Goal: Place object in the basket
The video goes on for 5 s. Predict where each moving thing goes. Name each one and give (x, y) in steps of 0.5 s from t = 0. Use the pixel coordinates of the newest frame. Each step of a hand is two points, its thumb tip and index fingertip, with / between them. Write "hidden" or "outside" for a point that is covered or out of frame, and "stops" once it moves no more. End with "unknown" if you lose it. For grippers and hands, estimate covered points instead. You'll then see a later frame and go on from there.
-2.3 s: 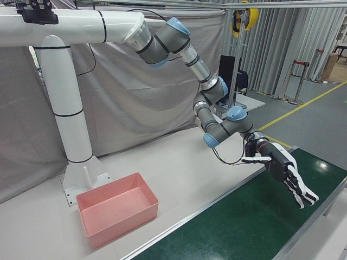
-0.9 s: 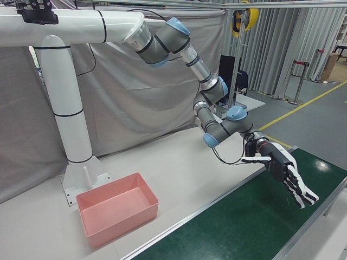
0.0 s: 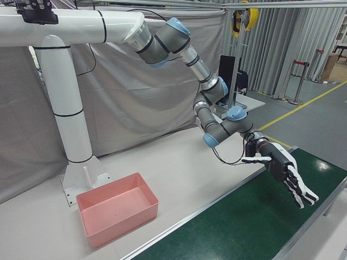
yellow-capped drink bottle: hidden hidden hidden hidden hidden (143, 257) (149, 255) (158, 253) (166, 250) (174, 248) (181, 245)
five-fingered robot hand: (242, 159)/(318, 199) (242, 158)/(318, 199) (241, 158)/(318, 198) (241, 157)/(317, 198) (240, 157)/(317, 197) (240, 156)/(316, 196) (239, 158)/(314, 198) (238, 160)/(312, 201) (235, 163)/(308, 206) (231, 166)/(302, 211) (228, 169)/(297, 216)

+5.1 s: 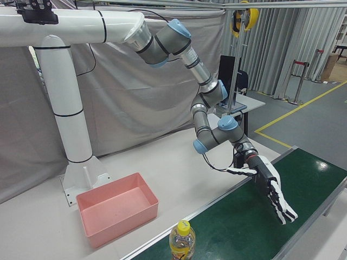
yellow-capped drink bottle: (182, 244) (189, 242) (195, 239) (201, 236) (207, 233) (212, 229) (216, 225) (213, 217) (209, 209) (185, 194) (151, 176)
five-fingered robot hand: (227, 169)/(297, 217) (219, 176)/(292, 228) (210, 183)/(286, 238) (204, 189)/(277, 248) (199, 195)/(272, 256) (195, 200)/(266, 259) (192, 204)/(254, 257) (191, 204)/(232, 239) (191, 205)/(209, 221) (174, 190)/(178, 204) (151, 167)/(143, 187)

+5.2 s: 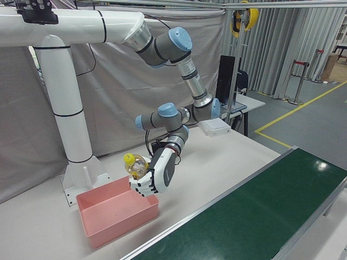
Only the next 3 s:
yellow-capped drink bottle: (139, 170) (133, 171) (127, 172) (124, 178) (130, 202) stops
five-fingered robot hand: (142, 158)/(130, 180) (132, 159)/(121, 183) (121, 160)/(113, 186) (113, 160)/(106, 190) (111, 154)/(107, 197) stops

